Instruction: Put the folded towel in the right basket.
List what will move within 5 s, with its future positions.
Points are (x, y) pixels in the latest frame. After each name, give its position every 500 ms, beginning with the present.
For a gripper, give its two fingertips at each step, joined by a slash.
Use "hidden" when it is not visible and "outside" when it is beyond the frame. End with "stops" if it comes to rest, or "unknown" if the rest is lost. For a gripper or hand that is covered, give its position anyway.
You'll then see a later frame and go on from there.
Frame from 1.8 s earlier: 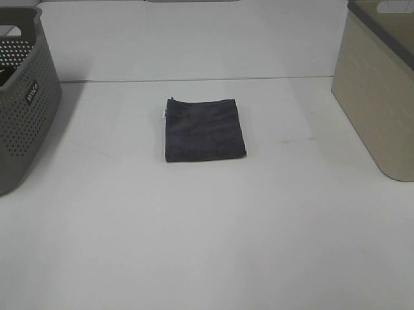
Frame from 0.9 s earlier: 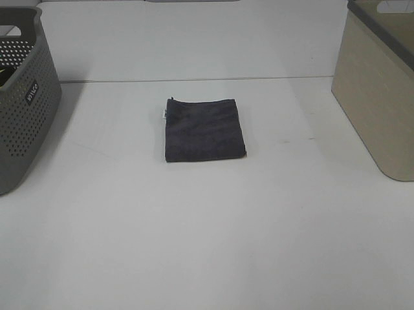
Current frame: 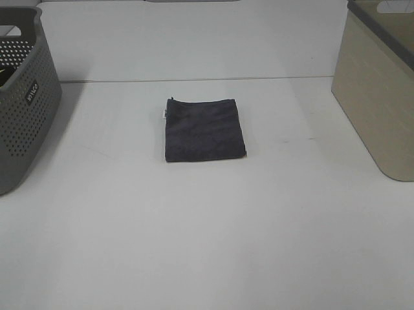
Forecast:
black robot gripper: outside outside outside outside outside outside outside (293, 51)/(340, 54) (253, 78)/(292, 84) (231, 100)/(264, 111) (220, 117)/(248, 130)

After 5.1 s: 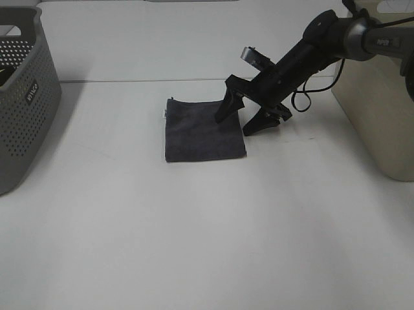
dark grey folded towel: (204, 130) (200, 130) (213, 115) (265, 50) (347, 5) (404, 21) hidden hidden hidden hidden hidden
black robot gripper: (217, 121)/(245, 134) (222, 129)/(229, 130) (226, 96)/(230, 98) (274, 16)/(277, 18) outside outside outside outside outside outside outside

